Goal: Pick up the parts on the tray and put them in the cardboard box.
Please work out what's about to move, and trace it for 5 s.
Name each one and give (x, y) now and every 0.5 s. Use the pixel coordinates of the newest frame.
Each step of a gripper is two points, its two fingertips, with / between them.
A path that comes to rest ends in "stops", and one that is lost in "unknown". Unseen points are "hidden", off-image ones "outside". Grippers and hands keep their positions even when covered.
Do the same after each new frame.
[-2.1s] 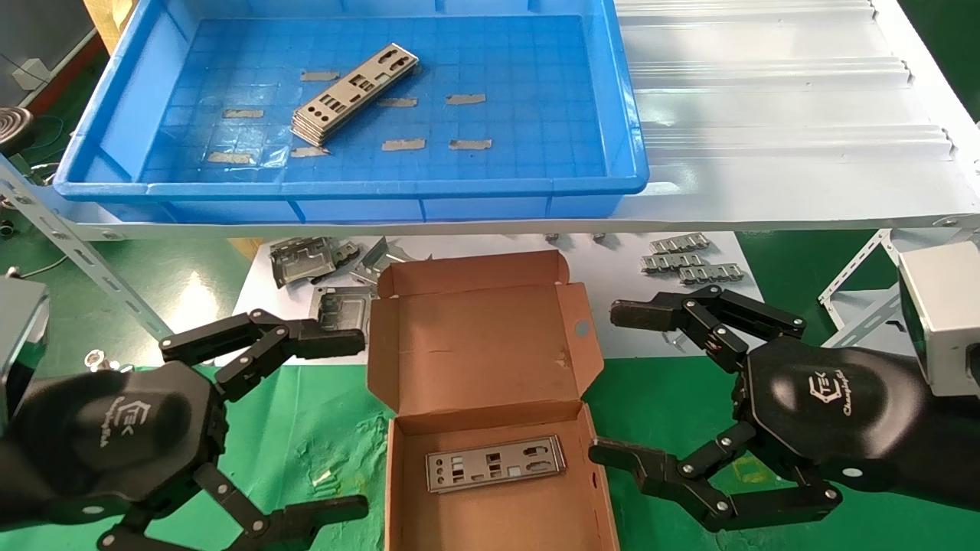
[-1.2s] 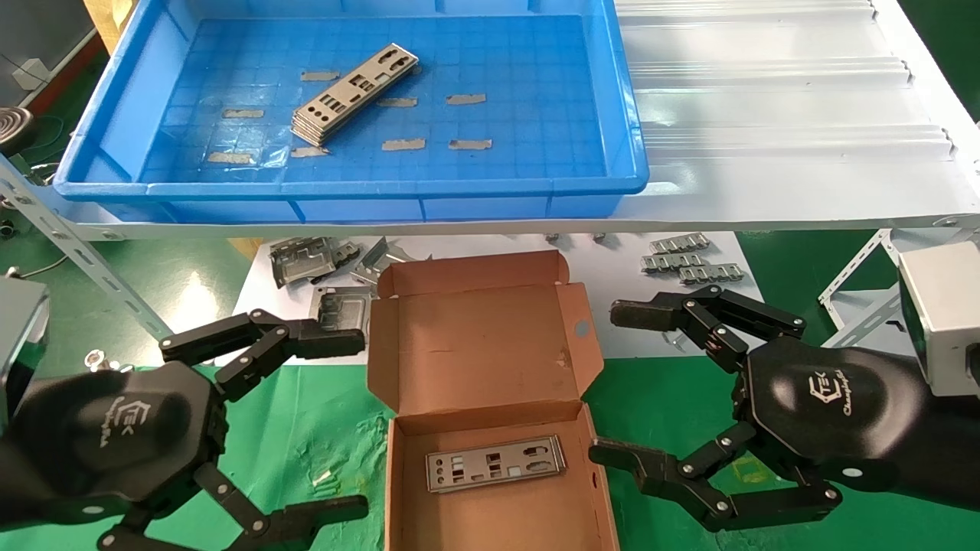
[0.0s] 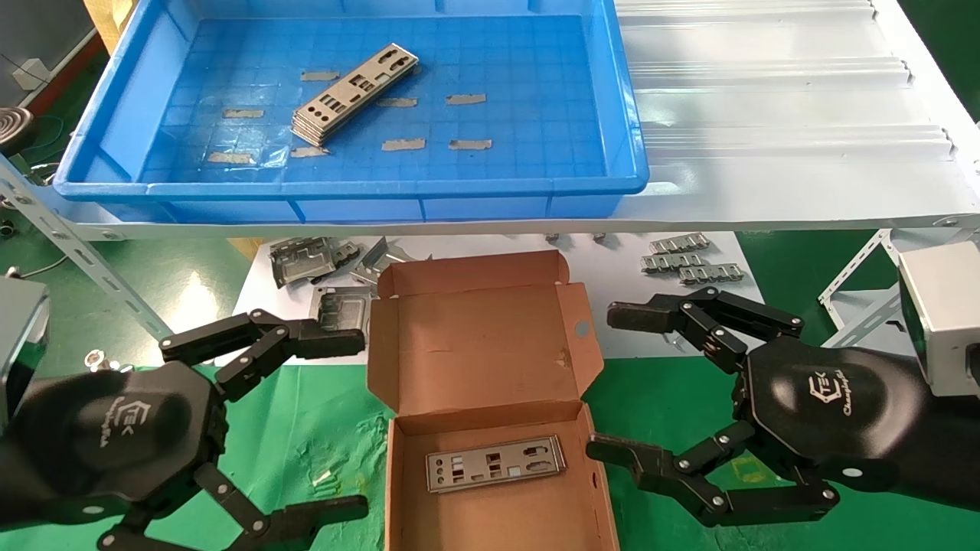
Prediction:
perforated metal plate: (355, 87) (355, 87) (355, 87) (355, 87) (355, 87) (355, 87) (355, 87) (355, 86) (353, 82) (351, 79) (386, 113)
robot's left gripper: (344, 492)/(344, 359) (344, 492)/(344, 359) (344, 492)/(344, 359) (350, 370)/(335, 264) (371, 134)/(333, 77) (393, 85)/(346, 45) (394, 94)/(346, 59) (391, 98)/(346, 66) (388, 91)/(356, 68) (376, 77)/(358, 63) (377, 54)/(358, 41)
robot's right gripper: (647, 438)/(656, 332) (637, 421)/(645, 341) (629, 395)/(633, 360) (628, 381)/(629, 373) (628, 379)/(629, 374) (628, 379)/(629, 374) (628, 387)/(631, 367) (633, 411)/(640, 348) (644, 434)/(653, 334) (649, 441)/(658, 331) (649, 441)/(658, 331)

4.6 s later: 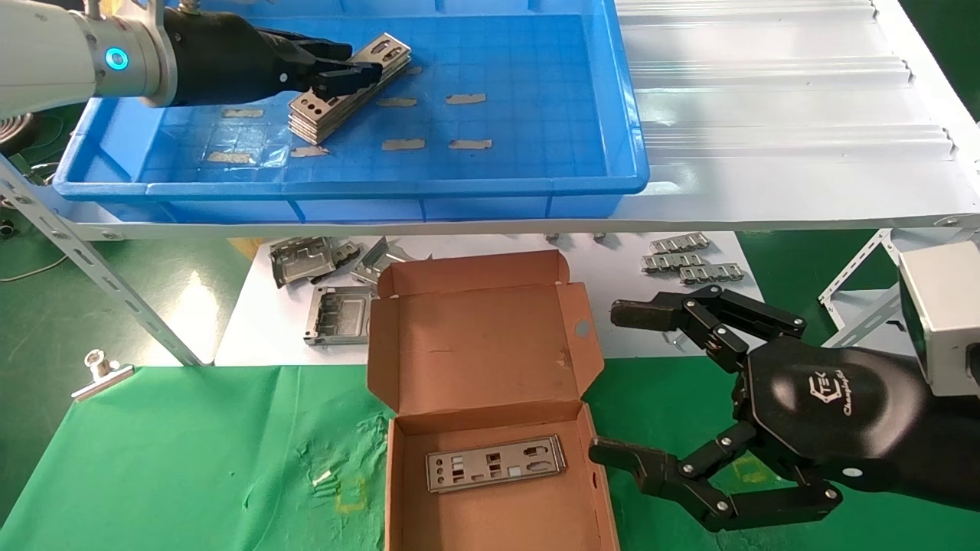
perforated metal plate: (351, 78) (394, 122) (438, 166) (475, 334) (495, 455) (492, 458) stops
robot's left gripper: (375, 74)/(357, 60) (384, 50)/(366, 36) (452, 132)/(442, 109) (479, 353)/(475, 327) (500, 447)/(494, 423) (508, 464)/(501, 438) (507, 475)/(497, 430) (504, 484)/(489, 413) (490, 480)/(474, 400) (460, 471)/(446, 382) (421, 469)/(409, 368)

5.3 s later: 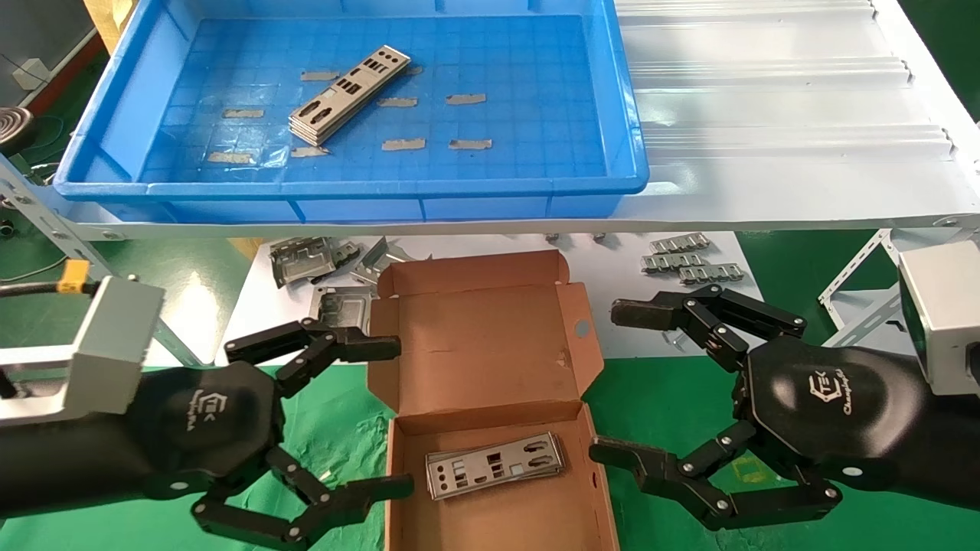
robot's left gripper: (391, 474)/(383, 362) (343, 494)/(343, 360) stops

